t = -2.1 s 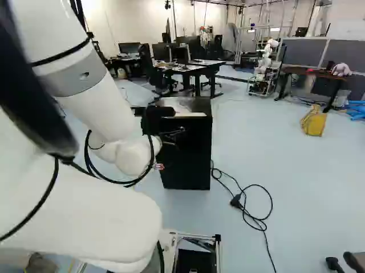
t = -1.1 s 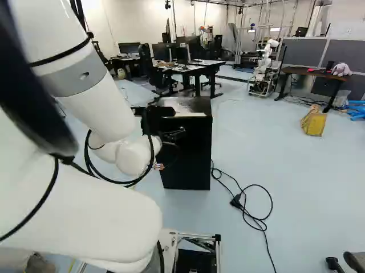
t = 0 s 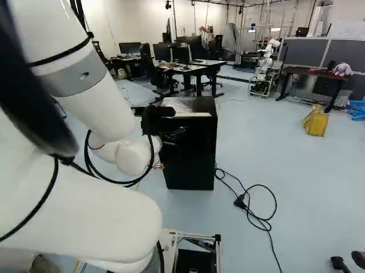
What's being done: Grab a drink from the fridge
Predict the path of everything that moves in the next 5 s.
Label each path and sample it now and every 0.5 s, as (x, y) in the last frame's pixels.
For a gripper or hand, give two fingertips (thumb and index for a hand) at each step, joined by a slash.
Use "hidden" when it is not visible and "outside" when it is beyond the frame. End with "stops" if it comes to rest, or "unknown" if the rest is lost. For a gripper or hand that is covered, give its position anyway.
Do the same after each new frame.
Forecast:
black gripper with orange fingertips: (184, 129)/(159, 126) (182, 128)/(156, 125) (177, 127)/(152, 124) (172, 125)/(146, 122) (167, 124)/(141, 120) (163, 123)/(136, 119) (160, 122)/(133, 118) (156, 122)/(130, 117) (155, 127)/(129, 121) (153, 131)/(130, 125) (151, 134)/(131, 127)

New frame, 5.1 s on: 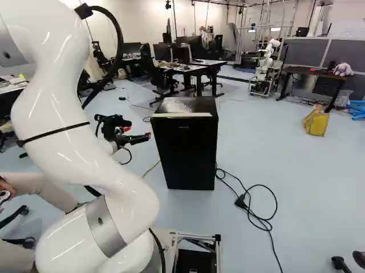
black gripper with orange fingertips: (151, 134)/(131, 128) (149, 133)/(130, 126) (149, 133)/(133, 123) (152, 132)/(139, 121) (155, 132)/(143, 119) (157, 131)/(144, 119) (157, 130)/(145, 120) (158, 129)/(146, 120) (159, 128)/(148, 120) (162, 127)/(151, 120) (164, 128)/(153, 120)

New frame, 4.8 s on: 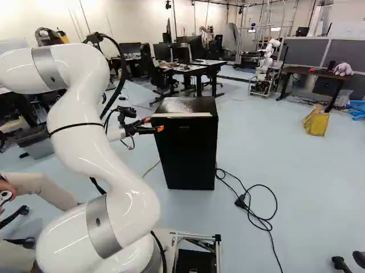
black mini fridge door: (187, 152) (187, 152) (187, 154) (186, 156) (186, 158) (187, 162) (189, 166) (192, 170) (198, 174) (204, 177) (208, 178)
black gripper with orange fingertips: (164, 127)/(152, 119) (165, 128)/(154, 120) (166, 129)/(155, 121) (168, 131)/(156, 124) (170, 134)/(158, 127) (172, 138)/(159, 132) (175, 144)/(161, 139) (181, 152)/(166, 147) (190, 161)/(174, 156) (202, 171)/(187, 162) (212, 176)/(200, 162)

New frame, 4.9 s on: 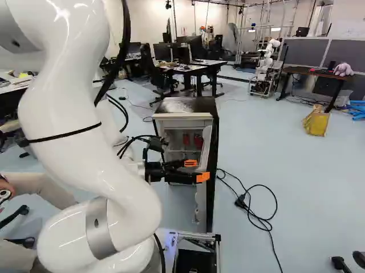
black mini fridge door: (208, 177) (212, 179) (221, 180) (229, 180) (232, 180) stops
black gripper with orange fingertips: (210, 175)/(197, 163) (220, 179)/(210, 161) (231, 181)/(225, 161) (241, 184)/(240, 161) (238, 182)/(231, 162) (230, 176)/(215, 161) (213, 164)/(192, 156) (198, 154)/(179, 152) (194, 153)/(175, 151) (189, 152)/(171, 151) (186, 152)/(169, 151)

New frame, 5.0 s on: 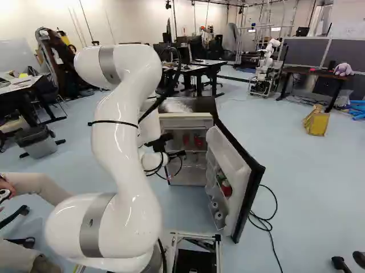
black gripper with orange fingertips: (186, 152)/(169, 151) (190, 154)/(175, 150) (194, 155)/(181, 147) (196, 156)/(183, 147) (197, 155)/(184, 146) (198, 154)/(185, 146) (197, 154)/(184, 147) (195, 155)/(179, 150) (193, 156)/(176, 153) stops
human hand on the left: outside outside outside (0, 202)/(3, 209) (0, 202)/(3, 209) (0, 202)/(3, 209) (0, 201)/(4, 207) (0, 201)/(5, 207) (0, 201)/(6, 207) (2, 201)/(9, 207) (4, 201)/(13, 207)
human hand on the right: (1, 193)/(11, 197) (1, 193)/(11, 197) (1, 193)/(11, 197) (1, 193)/(11, 197) (1, 193)/(11, 197) (1, 193)/(11, 197) (1, 192)/(11, 196) (1, 192)/(11, 196) (1, 193)/(13, 197) (3, 194)/(16, 197) (4, 195)/(19, 197)

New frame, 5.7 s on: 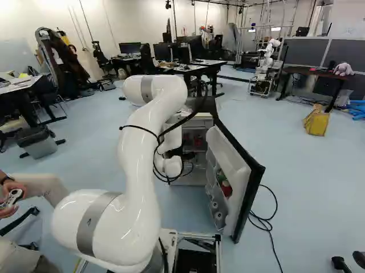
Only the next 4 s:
black gripper with orange fingertips: (194, 154)/(177, 151) (196, 152)/(179, 150) (196, 151)/(179, 148) (194, 150)/(177, 148) (193, 148)/(176, 147) (193, 147)/(177, 146) (193, 145)/(177, 144) stops
human hand on the left: (7, 200)/(18, 207) (8, 201)/(19, 208) (21, 202)/(34, 210) (30, 208)/(43, 214) (34, 208)/(50, 214) stops
human hand on the right: (7, 196)/(23, 197) (8, 197)/(25, 197) (21, 198)/(39, 199) (32, 203)/(48, 203) (37, 203)/(53, 204) (37, 201)/(54, 202) stops

